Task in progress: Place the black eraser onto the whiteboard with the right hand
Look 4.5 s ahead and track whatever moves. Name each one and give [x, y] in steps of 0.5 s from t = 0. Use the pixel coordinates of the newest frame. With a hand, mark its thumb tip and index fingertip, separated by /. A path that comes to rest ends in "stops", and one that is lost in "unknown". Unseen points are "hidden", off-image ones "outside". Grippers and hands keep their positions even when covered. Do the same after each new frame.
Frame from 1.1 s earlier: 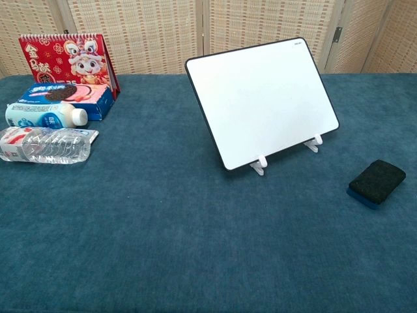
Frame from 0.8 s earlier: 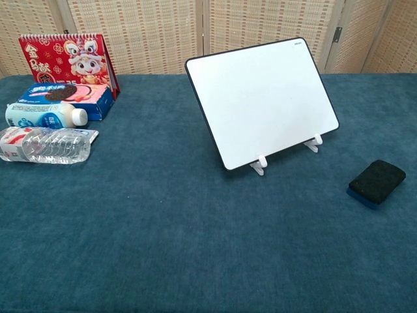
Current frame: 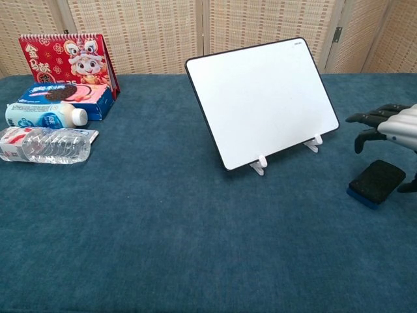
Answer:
black and blue eraser: [377, 184] [375, 183] [377, 183] [384, 181] [372, 150] [318, 115] [271, 97] stops
right robot hand: [399, 190]/[358, 151] [389, 192]/[353, 163] [402, 205]/[364, 171] [397, 196]/[372, 169] [379, 166]/[365, 138] [321, 131]/[314, 102] [272, 113]/[265, 74] [281, 115]/[269, 51] [296, 116]/[283, 37] outside

